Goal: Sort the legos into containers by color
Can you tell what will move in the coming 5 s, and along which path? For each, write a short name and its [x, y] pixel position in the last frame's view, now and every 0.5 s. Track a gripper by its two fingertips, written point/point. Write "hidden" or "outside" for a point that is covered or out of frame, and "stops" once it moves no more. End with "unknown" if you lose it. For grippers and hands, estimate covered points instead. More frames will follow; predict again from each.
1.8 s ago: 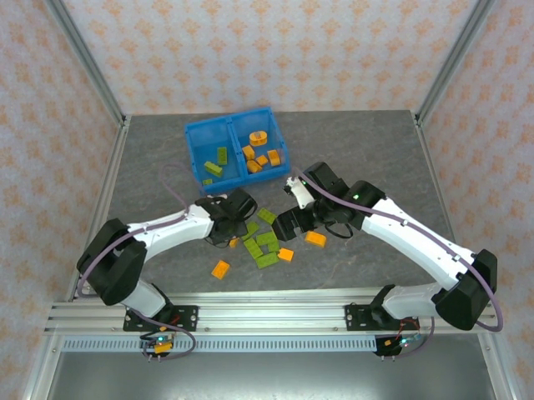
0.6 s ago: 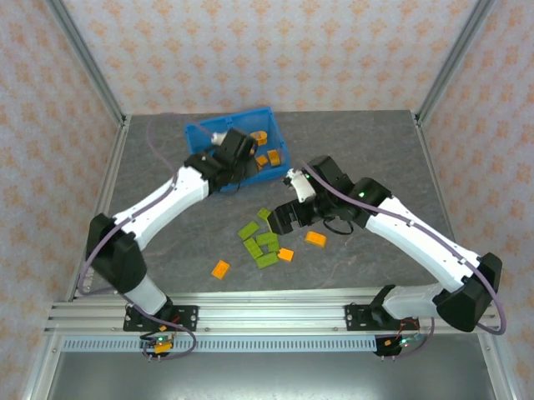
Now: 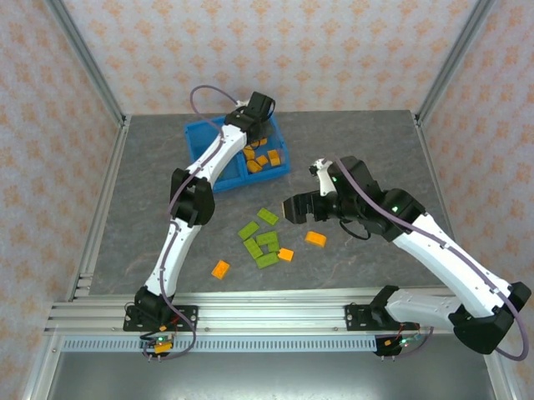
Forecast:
green lego brick: [267, 216] [267, 216] [267, 216] [268, 217] [260, 206] [221, 150] hidden hidden [230, 173] stops
robot's left gripper: [254, 133]/[262, 129] [253, 125]/[268, 119] [201, 124]/[223, 135] [207, 223]/[216, 260] [219, 228]/[230, 262] [170, 202]/[202, 223] [151, 201]/[186, 213] [152, 200]/[185, 214] [195, 193]/[223, 206] [232, 222]/[252, 230] [236, 227]/[253, 234]
robot's right gripper: [287, 206]/[315, 199] [290, 202]/[320, 196] [272, 213]/[298, 205] [262, 220]/[279, 212] [264, 213]/[271, 211] [217, 152]/[225, 152] [219, 163]/[226, 161] [213, 159]/[225, 156] [254, 169]/[273, 164] [291, 237]/[313, 227] [297, 241]/[318, 230]

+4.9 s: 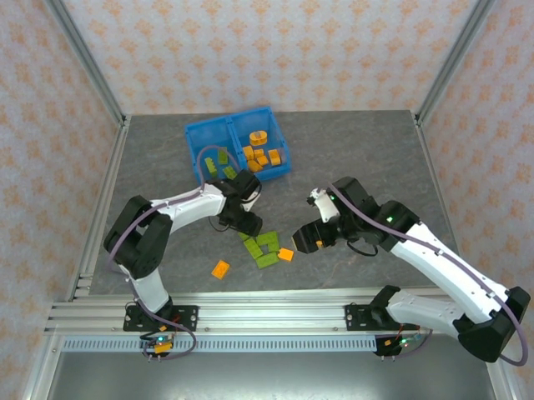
green lego brick: [249, 230] hidden hidden hidden hidden [204, 152] hidden [204, 152] stops
green lego brick: [266, 238] [266, 238] [266, 238] [266, 238] [266, 238] [266, 238] [266, 238] [266, 238] [258, 219] [244, 188] [231, 156]
robot's left gripper: [236, 225]/[254, 231] [237, 229]/[249, 234] [238, 228]/[247, 231] [224, 171]/[234, 172] [210, 134]/[220, 134] [209, 144]/[221, 142] [217, 128]/[232, 128] [225, 184]/[244, 211] [224, 216]/[236, 248] [220, 213]/[234, 245] [169, 198]/[199, 223]
robot's right gripper: [297, 240]/[318, 230] [298, 241]/[319, 230] [296, 242]/[317, 233] [297, 242]/[317, 232] [298, 241]/[319, 232] [302, 240]/[323, 231] [297, 237]/[319, 229] [276, 231]/[289, 232] [272, 232]/[275, 232] [276, 227]/[276, 227] [249, 166]/[249, 166]

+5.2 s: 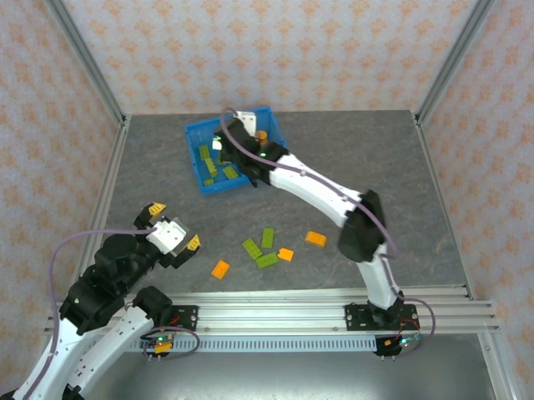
orange lego brick: [220, 269] [220, 269] [220, 269] [220, 271] [217, 285] [212, 291] [206, 296] [207, 297] hidden hidden [259, 143]
robot's left gripper: [167, 207]/[195, 234] [167, 213]/[199, 224] [178, 221]/[210, 222] [215, 260]/[239, 264] [218, 272]/[235, 278] [204, 259]/[230, 260] [186, 291]/[216, 284] [201, 294]/[215, 293] [218, 225]/[233, 223] [250, 124]/[263, 123] [249, 131]/[267, 131]
robot's right gripper: [236, 144]/[236, 144] [222, 157]/[224, 157] [217, 150]/[226, 149] [256, 196]/[280, 187] [275, 229]/[298, 218] [275, 228]/[299, 218] [272, 231]/[295, 221] [273, 235]/[296, 224] [280, 229]/[305, 218] [298, 204]/[327, 197] [306, 202]/[336, 196]

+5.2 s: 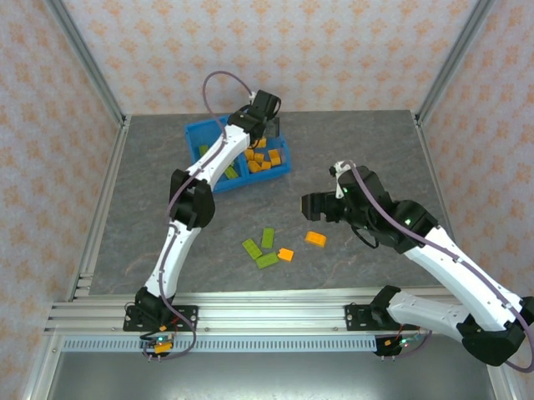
green lego brick: [268, 238] [268, 238] [268, 238] [268, 238] [268, 238] [268, 238] [268, 238] [268, 238] [268, 238] [271, 235] [278, 229]
long orange lego brick: [315, 238] [315, 238] [315, 238] [315, 245] [313, 238] [296, 182] [259, 142] [258, 152] [264, 161] [267, 165] [267, 165]
robot's left gripper: [251, 126]/[271, 126] [236, 119]/[266, 143] [230, 211]/[236, 249] [239, 218]/[241, 255] [244, 212]/[249, 250] [229, 193]/[246, 226] [215, 194]/[241, 217] [196, 204]/[228, 211] [208, 229]/[235, 217] [240, 249]/[261, 241] [244, 250]/[253, 246]
robot's right gripper: [307, 200]/[337, 195] [303, 218]/[333, 211] [303, 238]/[324, 229] [305, 245]/[322, 240] [310, 241]/[318, 239] [295, 169]/[304, 169] [269, 131]/[276, 131] [254, 136]/[265, 136] [258, 133]/[276, 133] [294, 202]/[318, 196] [301, 204]/[326, 199]

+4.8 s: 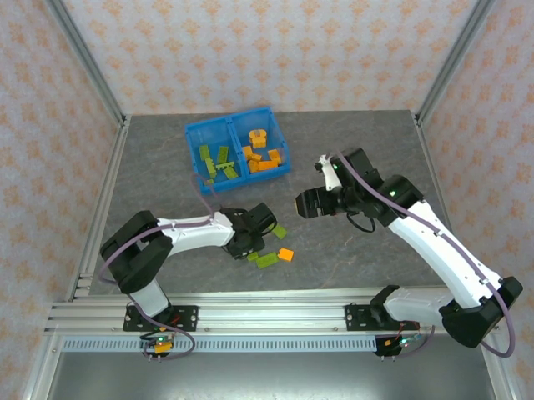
green lego brick: [277, 230] [279, 227] [279, 227] [279, 227] [279, 227] [279, 227] [279, 227] [279, 227] [276, 233] [267, 231] [255, 217]
green lego brick: [249, 252] [244, 252] [222, 188] [223, 176] [225, 163] [226, 153] stops
robot's left gripper: [243, 251]/[254, 246] [239, 249]/[248, 246] [215, 183]/[224, 179] [205, 150]/[213, 146] [211, 151]/[222, 145] [206, 141]/[220, 134] [252, 203]/[269, 199] [266, 227]/[283, 220] [265, 229]/[276, 224] [261, 229]/[270, 226] [236, 196]/[246, 193]
robot's right gripper: [301, 205]/[325, 199] [300, 203]/[324, 199] [296, 192]/[322, 189] [286, 197]/[312, 194] [284, 201]/[310, 198] [286, 196]/[314, 194] [293, 199]/[324, 198] [300, 209]/[331, 207] [301, 208]/[331, 206] [301, 208]/[331, 206] [304, 205]/[335, 204]

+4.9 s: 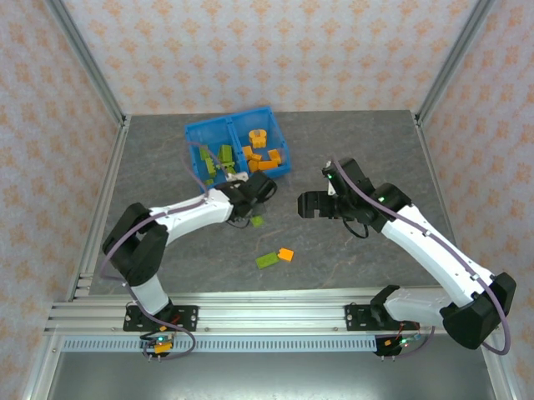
green lego brick: [255, 217] hidden hidden [206, 155] stops
robot's left gripper: [244, 209]/[253, 206] [202, 141]/[211, 137] [197, 126]/[207, 122] [189, 121]/[205, 116] [192, 158]/[223, 174] [215, 222]/[221, 257] [218, 226]/[222, 262] [222, 227]/[224, 262] [231, 214]/[237, 250] [198, 200]/[226, 206] [192, 223]/[220, 212]
robot's right gripper: [304, 205]/[335, 204] [304, 205]/[335, 204] [309, 205]/[341, 205] [307, 206]/[338, 206] [294, 227]/[319, 235] [276, 248]/[302, 254] [282, 251]/[297, 256] [288, 242]/[298, 246] [299, 194]/[309, 199] [274, 143]/[283, 147] [256, 139]/[268, 143]

